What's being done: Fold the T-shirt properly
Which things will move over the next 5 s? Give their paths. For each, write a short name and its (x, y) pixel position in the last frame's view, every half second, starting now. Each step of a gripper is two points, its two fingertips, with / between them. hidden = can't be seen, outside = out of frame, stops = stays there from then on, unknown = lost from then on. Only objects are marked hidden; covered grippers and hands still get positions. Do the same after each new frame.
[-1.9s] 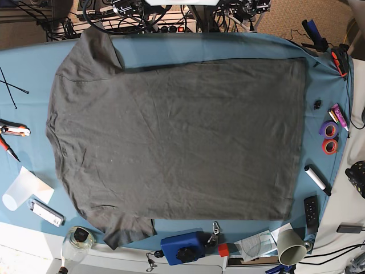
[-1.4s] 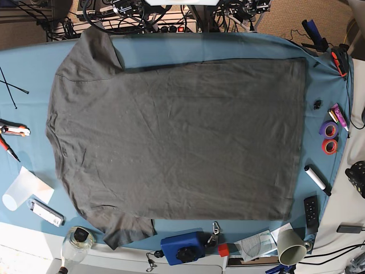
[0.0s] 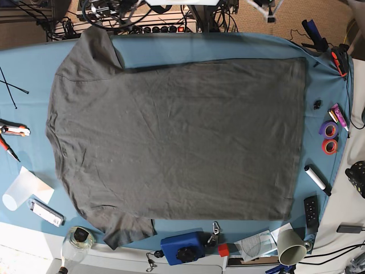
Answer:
robot's left gripper: (258, 7)/(257, 7) outside outside outside outside outside outside (274, 9)/(273, 9) (299, 54)/(285, 51) (311, 74)/(297, 75) (302, 72)/(291, 75)
robot's right gripper: outside outside outside (100, 4)/(89, 7) (103, 17)/(92, 19) (103, 29)/(93, 30) (105, 33)/(95, 34) (103, 27)/(93, 28) (92, 32)/(83, 31) stops

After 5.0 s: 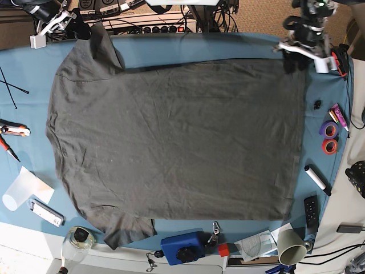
robot's left gripper: (302, 72)/(291, 75) (320, 78)/(311, 81) (314, 75)/(304, 77) (297, 76)/(287, 77) (293, 76)/(283, 78) (293, 77)/(283, 78) (293, 77)/(283, 78) (293, 77)/(283, 78) (295, 77)/(285, 78) (292, 77)/(291, 77) (289, 74)/(288, 74)
robot's right gripper: (92, 31)/(83, 31) (92, 31)/(83, 31) (92, 32)/(83, 31) (92, 32)/(83, 32) (92, 37)/(83, 36) (97, 40)/(88, 39) (82, 28)/(74, 26) (95, 34)/(86, 32) (93, 39)/(85, 38) (89, 38)/(89, 38) (81, 40)/(81, 40)

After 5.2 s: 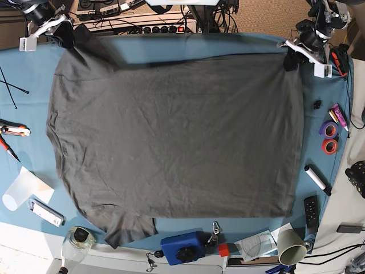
grey T-shirt: (173, 138) (179, 126) (179, 122) (179, 121) (179, 125) (179, 130) (179, 131) (180, 132) (180, 137) (179, 140) (179, 142)
robot's left gripper: (291, 70)/(290, 70) (302, 57)/(301, 57) (305, 56)/(304, 56) (308, 63)/(307, 64) (313, 69)/(312, 69) (318, 81)/(317, 81) (315, 78)/(314, 78) (315, 77)/(314, 77) (319, 89)/(318, 89) (310, 91)/(309, 92) (308, 101)/(307, 101)
robot's right gripper: (75, 41)/(75, 41) (72, 26)/(71, 26) (63, 34)/(62, 34) (62, 43)/(62, 43) (59, 52)/(59, 52) (64, 68)/(64, 68) (49, 70)/(49, 70) (49, 72)/(48, 72) (57, 84)/(57, 84) (54, 92)/(54, 92) (56, 97)/(56, 97)

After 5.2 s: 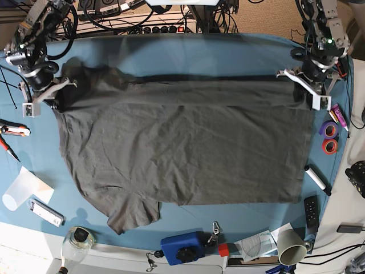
grey T-shirt: (179, 143) (179, 145) (179, 146) (179, 148) (179, 150) (179, 152) stops
robot's left gripper: (300, 103)/(299, 103) (305, 114)/(304, 114) (304, 117)/(303, 117) (304, 128)/(303, 128) (306, 139)/(305, 139) (300, 145)/(299, 146) (308, 151)/(298, 151) (312, 154)/(297, 155) (310, 151)/(294, 151) (319, 129)/(303, 131) (308, 126)/(292, 129)
robot's right gripper: (64, 103)/(64, 103) (67, 113)/(66, 113) (79, 120)/(78, 120) (80, 133)/(80, 133) (80, 141)/(80, 141) (81, 147)/(80, 146) (83, 152)/(77, 151) (70, 154)/(64, 153) (72, 157)/(66, 156) (61, 151)/(55, 149) (40, 147)/(34, 144)

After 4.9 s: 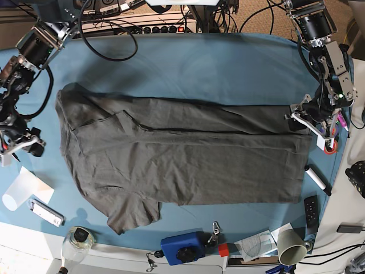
grey T-shirt: (179, 153) (179, 153) (179, 153) (179, 153) (179, 153) (179, 153) (180, 151) (178, 137) (176, 124) (175, 113) (175, 113)
robot's left gripper: (307, 126)/(292, 129) (308, 126)/(292, 129) (305, 125)/(290, 128) (303, 124)/(288, 127) (303, 124)/(288, 127) (297, 123)/(295, 124) (304, 119)/(302, 120) (306, 104)/(305, 104) (306, 81)/(304, 81) (306, 73)/(305, 73) (307, 74)/(306, 74)
robot's right gripper: (46, 149)/(40, 147) (43, 131)/(37, 129) (48, 109)/(42, 107) (65, 105)/(60, 103) (72, 106)/(69, 103) (76, 107)/(75, 107) (65, 98)/(64, 98) (59, 85)/(58, 84) (50, 65)/(49, 65) stops

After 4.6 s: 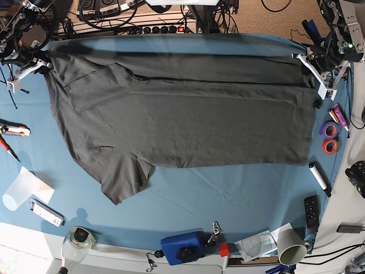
grey T-shirt: (175, 113) (175, 113) (175, 113) (175, 113) (175, 113) (175, 113) (175, 113) (176, 113) (177, 112) (179, 109) (180, 106)
robot's left gripper: (307, 73)/(305, 73) (312, 74)/(304, 73) (328, 81)/(317, 79) (333, 99)/(322, 98) (330, 108)/(318, 106) stops
robot's right gripper: (50, 63)/(49, 63) (50, 64)/(49, 64) (37, 76)/(34, 75) (16, 101)/(12, 100) (36, 137)/(29, 136) (53, 171)/(46, 170) (83, 156)/(76, 154) (82, 149)/(81, 149) (75, 150)/(74, 150) (67, 121)/(66, 121) (69, 111)/(65, 112)

